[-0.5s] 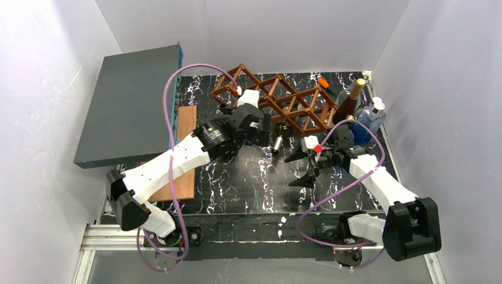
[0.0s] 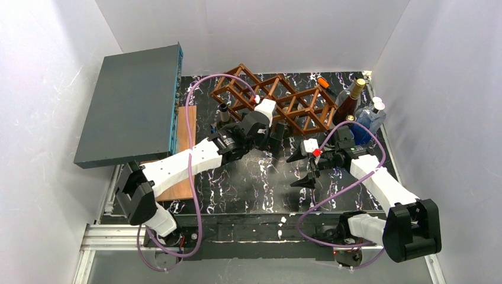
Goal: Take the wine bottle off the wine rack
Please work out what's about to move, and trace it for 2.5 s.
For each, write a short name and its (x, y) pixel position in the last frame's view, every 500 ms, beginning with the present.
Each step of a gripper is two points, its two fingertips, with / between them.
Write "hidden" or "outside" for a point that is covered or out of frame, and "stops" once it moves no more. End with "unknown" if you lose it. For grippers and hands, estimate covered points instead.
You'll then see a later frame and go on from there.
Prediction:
robot's left gripper: (259, 132)/(281, 141) (262, 132)/(282, 140) (270, 137)/(285, 142) (274, 138)/(287, 142) (275, 136)/(287, 139) (277, 140)/(288, 142)

